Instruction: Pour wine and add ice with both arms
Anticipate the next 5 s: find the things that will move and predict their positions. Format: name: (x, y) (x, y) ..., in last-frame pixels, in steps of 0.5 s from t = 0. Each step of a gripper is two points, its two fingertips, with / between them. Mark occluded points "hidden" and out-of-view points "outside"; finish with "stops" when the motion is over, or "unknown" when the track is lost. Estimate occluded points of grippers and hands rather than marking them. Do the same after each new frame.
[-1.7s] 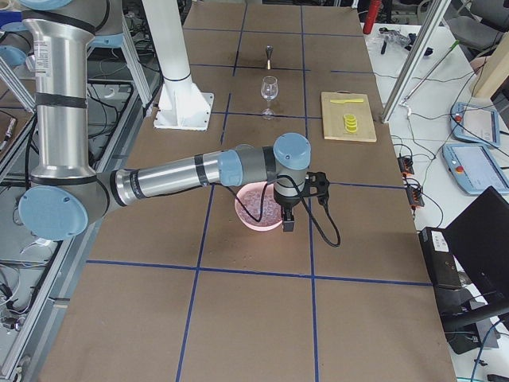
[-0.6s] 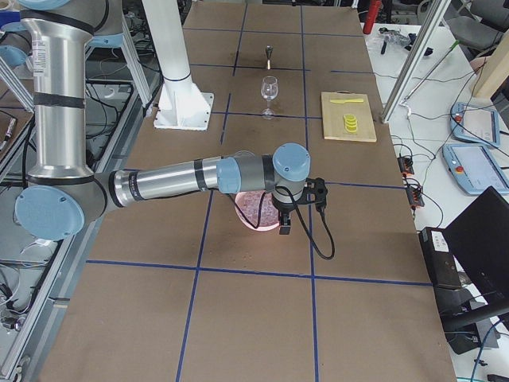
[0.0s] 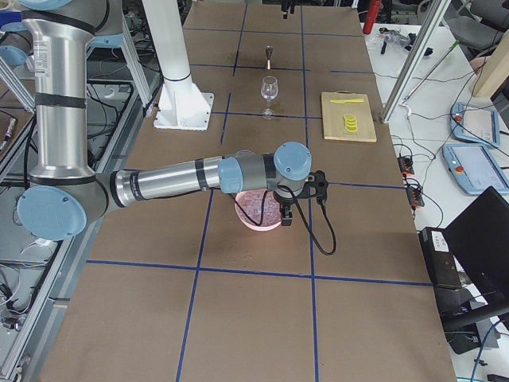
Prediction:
robot's left gripper: (290, 16)/(283, 21) (273, 31)/(268, 37) (254, 37)/(249, 44) (245, 44)/(242, 51) (249, 49)/(249, 56) (256, 56)/(255, 62) (261, 53)/(260, 61) (262, 56)/(261, 64) (263, 56)/(262, 64) (266, 55)/(266, 63) (267, 57)/(267, 63)
robot's right gripper: (282, 193)/(284, 219) (281, 189)/(283, 216) (280, 191)/(281, 217) (279, 191)/(280, 217) (277, 188)/(278, 214) (277, 187)/(278, 213) stops

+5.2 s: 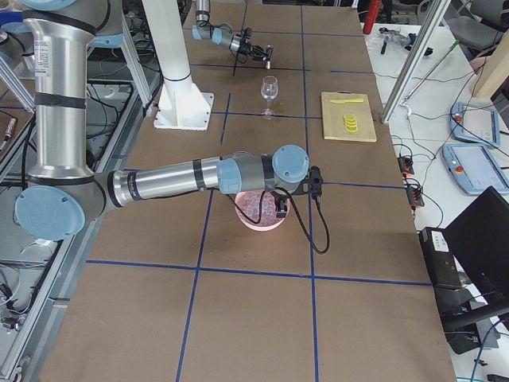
steel jigger: (269, 56) (269, 56) (269, 54) (270, 52) (271, 52) (272, 53) (273, 54) (271, 59) (269, 62) (271, 64) (274, 66)
robot's left gripper: (268, 59)/(268, 61) (268, 58)/(268, 61) (269, 58)/(268, 60) (270, 54)/(270, 56) (273, 51)/(273, 52) (275, 52)/(274, 54) (276, 56)/(275, 60) (272, 66)/(270, 69) (272, 68)/(269, 72) (274, 69)/(271, 72) (279, 66)/(276, 69)
robot's right gripper: (277, 183)/(278, 210) (277, 184)/(278, 210) (277, 185)/(278, 212) (277, 187)/(277, 214) (277, 185)/(278, 212) (278, 187)/(279, 213) (279, 188)/(279, 214) (279, 191)/(279, 217) stops

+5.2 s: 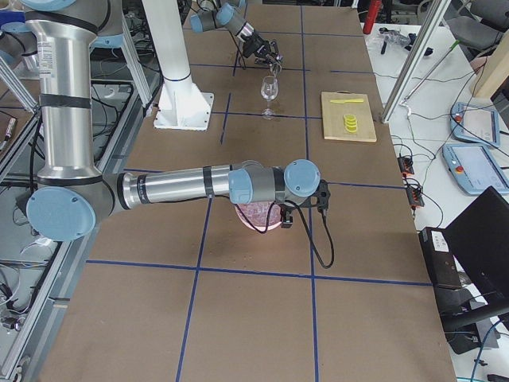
steel jigger: (275, 67) (276, 65) (277, 63) (275, 57) (274, 52) (276, 50) (278, 50) (279, 50) (277, 51) (276, 50) (275, 48)
robot's left gripper: (280, 65)/(277, 68) (280, 65)/(277, 67) (280, 64)/(277, 66) (283, 57)/(281, 59) (284, 53)/(281, 57) (281, 51)/(278, 54) (278, 54)/(277, 57) (279, 54)/(278, 55) (276, 56)/(276, 57) (276, 55)/(275, 57) (275, 52)/(274, 54)

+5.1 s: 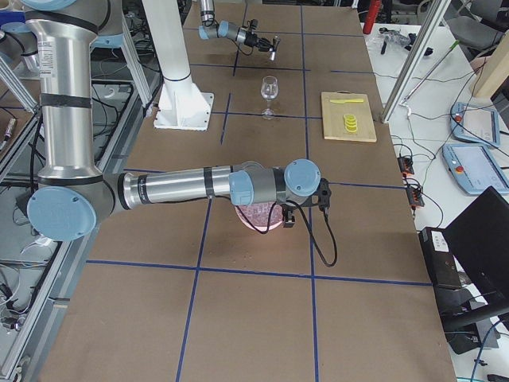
robot's left gripper: (274, 51)/(274, 52) (271, 50)/(271, 51) (270, 50)/(270, 52) (268, 52)/(268, 54) (267, 54)/(267, 56) (267, 54)/(266, 56) (267, 54)/(266, 57) (266, 52)/(264, 59) (264, 53)/(259, 62) (261, 51)/(255, 60) (259, 43)/(251, 52)

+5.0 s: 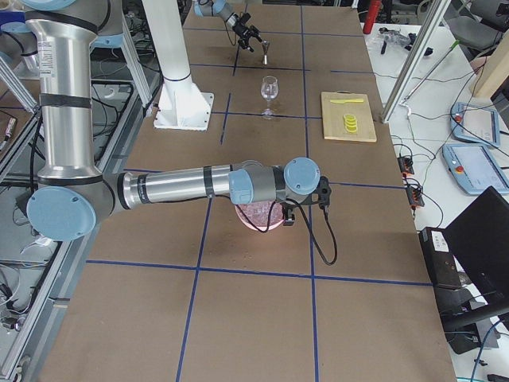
clear ice cube: (258, 212) (258, 212) (258, 212) (258, 212) (258, 212) (258, 212) (260, 199) hidden hidden hidden hidden
robot's left gripper: (259, 44)/(251, 53) (260, 33)/(250, 42) (266, 29)/(256, 36) (272, 27)/(264, 31) (275, 25)/(267, 29) (274, 24)/(266, 28) (275, 14)/(268, 20) (277, 14)/(271, 19) (288, 2)/(283, 9) outside/(285, 5) outside/(285, 5)
robot's right gripper: (284, 190)/(285, 217) (279, 185)/(278, 210) (262, 192)/(259, 214) (262, 193)/(259, 215) (261, 198)/(258, 219) (260, 202)/(258, 214) (261, 195)/(261, 201) (272, 159)/(271, 166) (279, 117)/(277, 123) (274, 83)/(272, 89) (266, 71)/(263, 77)

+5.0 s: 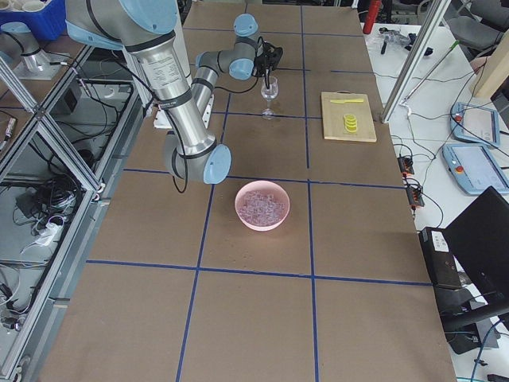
robot's left gripper: outside/(285, 5) outside/(284, 4) outside/(283, 3) outside/(283, 3) outside/(283, 3) outside/(284, 3) outside/(283, 3) outside/(280, 3) outside/(275, 4) stops
robot's right gripper: (266, 72)/(264, 77) (269, 71)/(266, 76) (271, 70)/(265, 82) (275, 71)/(266, 88) (281, 106)/(274, 126) (289, 161)/(286, 185) (288, 209)/(289, 236) (281, 229)/(286, 256) (281, 229)/(286, 256) (281, 226)/(286, 253) (282, 224)/(286, 251)

